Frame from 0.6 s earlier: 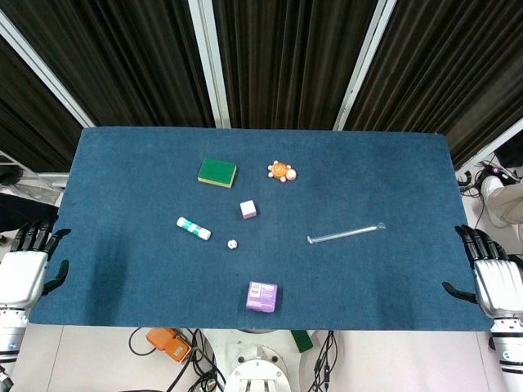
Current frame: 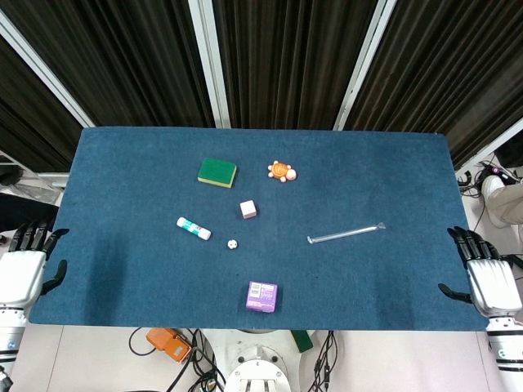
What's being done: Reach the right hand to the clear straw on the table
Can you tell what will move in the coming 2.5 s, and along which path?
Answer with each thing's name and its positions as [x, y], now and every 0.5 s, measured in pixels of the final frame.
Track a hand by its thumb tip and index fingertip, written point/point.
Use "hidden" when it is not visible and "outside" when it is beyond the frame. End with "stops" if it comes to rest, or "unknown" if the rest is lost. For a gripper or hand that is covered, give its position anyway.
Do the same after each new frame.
clear straw: [346, 234] [346, 234] [346, 234] [346, 234] [346, 234] [341, 217]
left robot hand: [64, 261]/[68, 230] [62, 260]/[66, 229] [58, 259]/[61, 228] [55, 259]/[58, 228] [52, 258]/[54, 227] [51, 257]/[52, 227]
right robot hand: [439, 285]/[448, 229] [401, 263]/[393, 221] [363, 248]/[352, 220] [357, 244]/[353, 225] [352, 238]/[350, 226] [344, 220]/[343, 213]

